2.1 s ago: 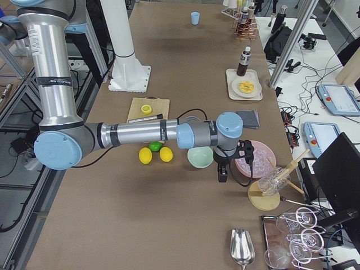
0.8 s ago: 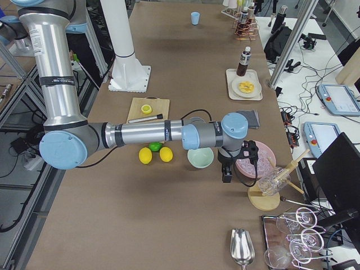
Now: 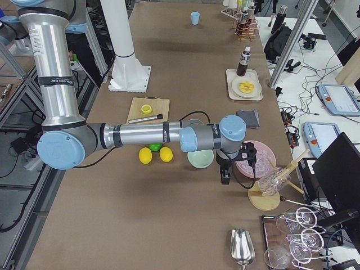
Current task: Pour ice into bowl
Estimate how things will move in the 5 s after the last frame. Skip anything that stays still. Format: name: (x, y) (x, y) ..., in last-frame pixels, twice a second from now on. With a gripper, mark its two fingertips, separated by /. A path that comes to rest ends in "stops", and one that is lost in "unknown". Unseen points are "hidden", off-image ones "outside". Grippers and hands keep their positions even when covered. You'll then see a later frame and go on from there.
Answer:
pale green bowl: (200, 156) (200, 156) (200, 156) (200, 156) (200, 156) (200, 156) (200, 155) (202, 147) (208, 125) (214, 104) (217, 85)
robot's left gripper: outside outside outside outside (194, 3)/(204, 5) (192, 10)/(202, 11) (190, 16)/(199, 18) (188, 20)/(197, 21) (186, 21)/(195, 23) (187, 20)/(196, 22) (189, 19)/(198, 21)
robot's right gripper: (222, 162)/(223, 181) (220, 159)/(222, 177) (214, 154)/(217, 171) (207, 152)/(210, 168) (202, 160)/(204, 174) (200, 162)/(202, 175) (200, 166)/(200, 169) (202, 161)/(202, 162) (208, 143)/(208, 143) (215, 115)/(215, 115) (218, 92)/(218, 93)

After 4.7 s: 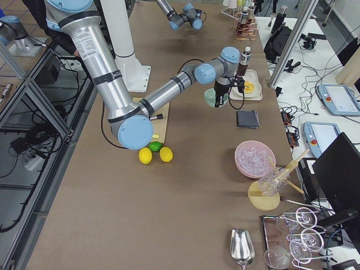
pale green bowl: (216, 97) (217, 79) (213, 67) (207, 59) (201, 58) (197, 61) (194, 63) stops
light blue cup: hidden hidden hidden hidden hidden hidden (207, 16) (209, 17) (209, 19) (208, 21) (207, 24)
robot's left gripper: (188, 19)/(197, 21) (189, 19)/(198, 21) (190, 18)/(198, 20) (192, 18)/(198, 19) (195, 19)/(201, 20) (201, 19)/(208, 20) (203, 17)/(210, 18) (205, 17)/(212, 18) (205, 18)/(212, 19) (204, 21)/(212, 22) (203, 25)/(211, 26)
robot's right gripper: (216, 107)/(216, 108) (217, 86)/(217, 87) (212, 73)/(212, 73) (207, 65)/(207, 65) (199, 63)/(199, 63) (195, 66)/(196, 67) (194, 69)/(195, 70) (195, 69)/(195, 70) (200, 60)/(200, 69) (219, 56)/(220, 67) (236, 78)/(240, 90)

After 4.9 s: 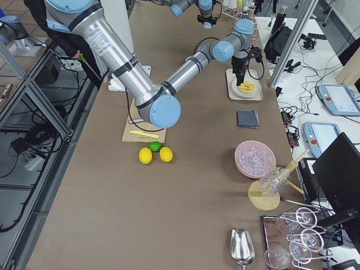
light blue cup: (208, 24) (206, 29) (204, 35) (201, 43) (199, 49) (198, 53) (198, 56) (198, 58) (198, 58) stops
robot's left gripper: (203, 24)/(211, 25) (201, 31)/(209, 32) (200, 35)/(209, 36) (199, 41)/(207, 42) (194, 52)/(203, 52) (194, 61)/(203, 60) (194, 63)/(202, 61) (193, 64)/(202, 61) (194, 66)/(202, 62) (197, 64)/(205, 59) (200, 64)/(207, 58)
robot's right gripper: (234, 73)/(238, 85) (235, 109)/(239, 123) (228, 137)/(233, 154) (222, 157)/(225, 175) (219, 165)/(222, 184) (216, 168)/(217, 187) (215, 169)/(216, 188) (216, 168)/(217, 188) (218, 167)/(219, 187) stops

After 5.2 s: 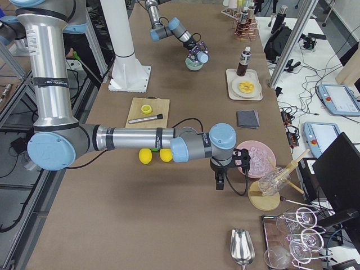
light blue cup: (202, 57) (202, 55) (204, 49) (206, 41) (208, 34) hidden hidden hidden hidden hidden hidden
robot's left gripper: (201, 64)/(208, 57) (202, 62)/(208, 55) (201, 60)/(208, 54) (204, 53)/(211, 48) (205, 39)/(212, 35) (197, 27)/(204, 25) (188, 17)/(195, 16) (185, 10)/(192, 11) (186, 13)/(192, 14) (185, 15)/(192, 16) (185, 15)/(194, 17)
robot's right gripper: (219, 167)/(219, 186) (219, 167)/(219, 186) (219, 167)/(219, 186) (219, 167)/(219, 186) (221, 164)/(221, 183) (228, 152)/(228, 170) (236, 131)/(235, 147) (237, 107)/(235, 120) (230, 84)/(228, 95) (217, 69)/(216, 78) (205, 58)/(205, 66)

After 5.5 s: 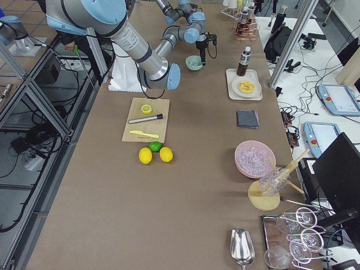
pale green bowl: (195, 63) (195, 63) (195, 63) (196, 61) (200, 60) (205, 66) (211, 71) (215, 89) (218, 109) (216, 129) (213, 150)
robot's left gripper: (184, 14)/(193, 16) (183, 12)/(192, 15) (192, 5)/(201, 10) outside/(208, 1) outside outside outside outside outside outside outside
robot's right gripper: (203, 58)/(204, 66) (202, 60)/(203, 68) (197, 63)/(198, 69) (197, 65)/(198, 68) (200, 65)/(200, 65) (205, 65)/(205, 66) (213, 76)/(213, 76) (218, 97)/(218, 97) (222, 118)/(222, 118) (222, 142)/(223, 142) (220, 168)/(220, 168)

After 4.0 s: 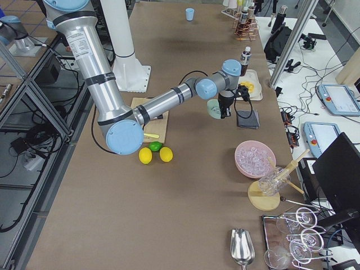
pale green bowl: (218, 109) (216, 129) (213, 150) (211, 169) (209, 173) (206, 175) (204, 176) stops
robot's left gripper: outside outside outside outside/(201, 0) stops
robot's right gripper: (222, 118)/(222, 118) (222, 142)/(223, 142) (220, 168)/(220, 168) (215, 179)/(216, 180) (214, 184)/(214, 184) (211, 186)/(211, 187) (208, 188)/(208, 189) (207, 180)/(212, 193) (213, 164)/(218, 181) (215, 149)/(219, 168) (212, 152)/(213, 172)

